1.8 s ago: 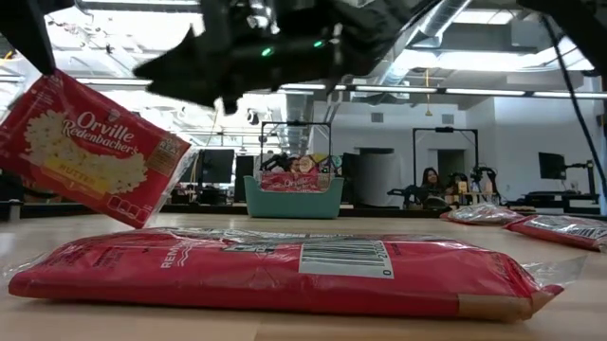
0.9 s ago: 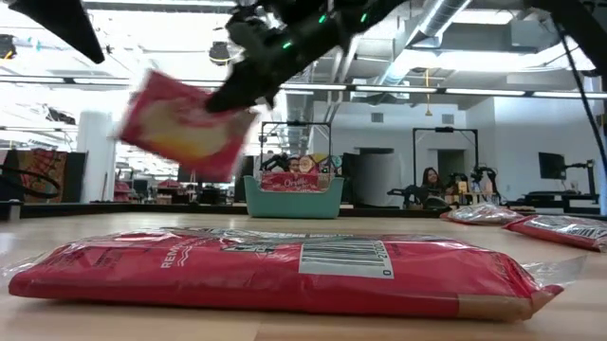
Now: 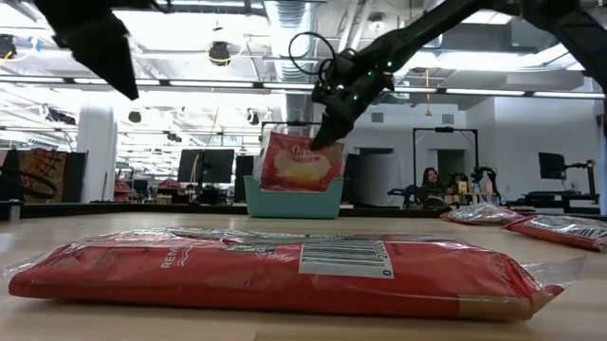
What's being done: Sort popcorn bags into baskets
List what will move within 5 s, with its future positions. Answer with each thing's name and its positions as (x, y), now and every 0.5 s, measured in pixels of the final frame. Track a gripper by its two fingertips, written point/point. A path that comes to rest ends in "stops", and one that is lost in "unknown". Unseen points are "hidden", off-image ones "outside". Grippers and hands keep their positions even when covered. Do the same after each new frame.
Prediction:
red popcorn bag: (301, 165) (296, 180) (294, 189) stops
robot's left gripper: (135, 96)/(137, 98) (184, 114)/(187, 116) (223, 120)/(225, 121) (220, 122)/(222, 122) (209, 127)/(211, 127) (208, 138)/(210, 138) (176, 147)/(172, 143) (209, 141)/(209, 142) (222, 171)/(223, 171) (227, 164)/(233, 164) (225, 172)/(230, 171)
robot's right gripper: (310, 147)/(310, 147) (302, 165)/(302, 166) (305, 181)/(305, 181) (300, 180)/(300, 179) (303, 141)/(308, 139) (309, 114)/(313, 121) (308, 123)/(311, 137) (362, 172)/(367, 170) (327, 162)/(331, 164) (325, 138)/(331, 142) (318, 158)/(325, 164)

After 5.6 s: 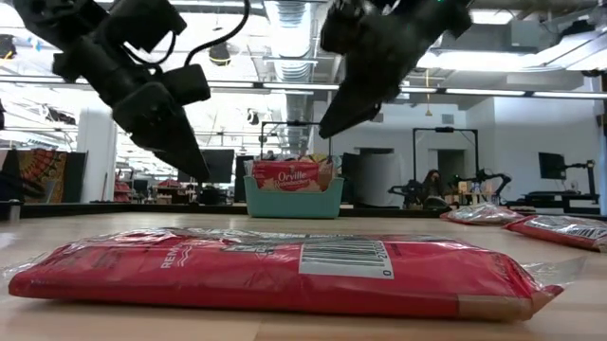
red popcorn bag: (286, 273) (286, 273) (286, 273) (286, 273) (286, 273) (286, 273) (286, 273) (305, 277) (343, 257) (332, 203) (299, 200)
robot's left gripper: (211, 179)/(208, 177) (181, 167)/(172, 162) (122, 92)/(73, 75) (176, 171)/(126, 189) (172, 216)/(118, 234) (171, 218)/(139, 225) (181, 215)/(151, 221) (212, 233)/(162, 249) (183, 271)/(181, 272) (240, 125)/(240, 125) (262, 108)/(262, 108)
robot's right gripper: (327, 124)/(325, 134) (471, 185)/(418, 178) (456, 170)/(414, 158) (413, 46)/(391, 55) (382, 57)/(367, 66) (365, 69)/(353, 76) (359, 70)/(349, 77) (358, 70)/(348, 76) (352, 67)/(344, 73) (348, 76)/(343, 82) (362, 94)/(364, 96)

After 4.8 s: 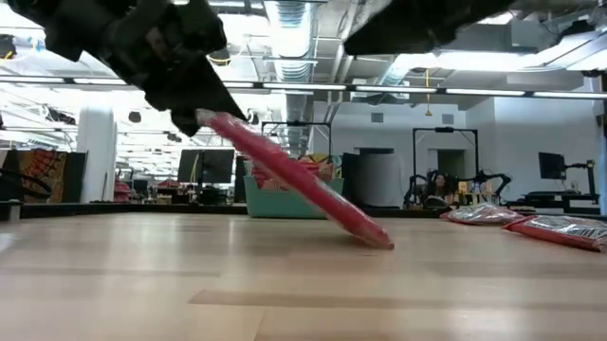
red popcorn bag: (296, 179) (303, 231) (305, 230) (291, 175) (311, 135) (312, 117) (292, 90) (290, 104) (289, 124) (289, 129) (295, 116)
robot's left gripper: (248, 124)/(248, 124) (256, 113)/(256, 113) (254, 128)/(254, 126) (243, 146)/(242, 145) (256, 63)/(253, 61) (245, 94)/(231, 89) (258, 74)/(251, 69) (265, 97)/(265, 96) (258, 129)/(258, 129) (262, 128)/(262, 128) (271, 110)/(272, 110)
robot's right gripper: (347, 48)/(349, 52) (369, 147)/(369, 144) (369, 236)/(360, 221) (369, 198)/(369, 198) (378, 92)/(377, 93) (367, 92)/(367, 92) (350, 66)/(350, 67) (330, 15)/(324, 30) (327, 58)/(324, 67) (294, 60)/(293, 69) (303, 88)/(302, 93)

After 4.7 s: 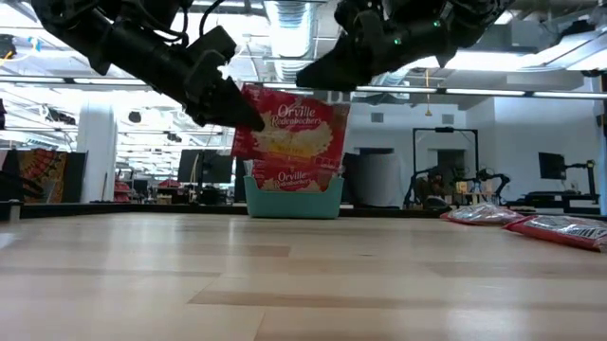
red popcorn bag: (290, 128) (298, 109) (297, 124) (296, 139) (295, 154) (294, 173) (294, 189) stops
robot's left gripper: (264, 125)/(264, 125) (271, 108)/(271, 108) (246, 120)/(254, 123) (232, 141)/(240, 144) (231, 142)/(239, 146) (231, 143)/(239, 147) (228, 151)/(236, 153) (218, 160)/(225, 162) (227, 147)/(234, 151) (253, 100)/(261, 98) (261, 148)/(269, 144)
robot's right gripper: (299, 76)/(298, 84) (301, 88)/(301, 89) (306, 104)/(306, 105) (287, 135)/(287, 135) (294, 142)/(294, 143) (292, 155)/(292, 156) (303, 120)/(309, 128) (381, 157)/(385, 161) (351, 165)/(355, 167) (303, 178)/(304, 179) (295, 186)/(296, 186)

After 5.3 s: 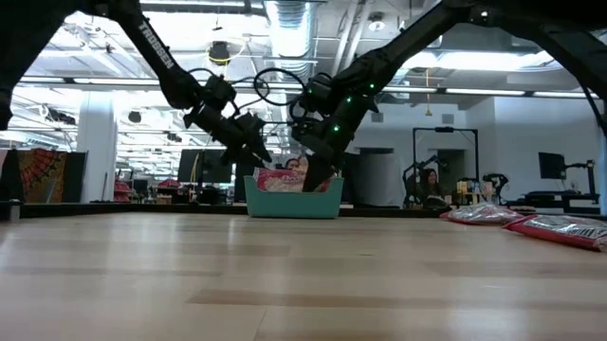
red popcorn bag: (484, 215) (484, 215) (484, 215) (484, 215) (484, 215) (484, 215) (484, 215) (480, 216) (474, 217) stops
robot's left gripper: (266, 165)/(272, 160) (261, 172)/(261, 172) (261, 180)/(261, 180) (262, 180)/(262, 180) (259, 148)/(259, 148) (263, 130)/(263, 130) (278, 121)/(278, 120) (277, 119)/(281, 116) (276, 119)/(281, 115) (289, 101)/(292, 97) (277, 118)/(282, 113)
robot's right gripper: (304, 192)/(304, 192) (313, 198)/(313, 198) (313, 198)/(313, 198) (317, 200)/(317, 200) (313, 152)/(317, 153) (391, 165)/(395, 166) (454, 211)/(461, 206) (480, 228)/(484, 218) (461, 196)/(461, 196) (445, 129)/(446, 130) (460, 196)/(466, 189)

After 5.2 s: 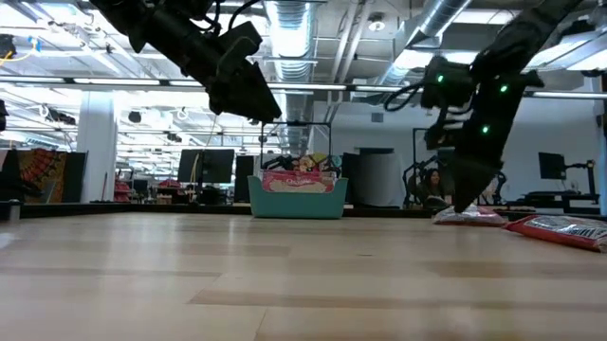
red popcorn bag: (471, 217) (448, 202) (412, 167) (378, 73) (385, 91) (370, 78) (364, 83) (345, 90) (338, 59) (331, 27) (325, 2)
robot's left gripper: (276, 119)/(281, 114) (274, 121)/(279, 118) (274, 122)/(278, 119) (315, 92)/(305, 79) (328, 97)/(331, 94) (344, 72)/(343, 67) (345, 67)/(345, 67) (322, 76)/(322, 76) (302, 2)/(302, 2) outside outside
robot's right gripper: (457, 213)/(463, 206) (454, 236)/(455, 234) (397, 124)/(397, 124) (389, 11)/(389, 11) (394, 33)/(394, 33) (376, 24)/(376, 24) (366, 18)/(363, 28) (393, 50)/(392, 72) (375, 44)/(376, 66) (347, 24)/(350, 44) (364, 6)/(362, 32)

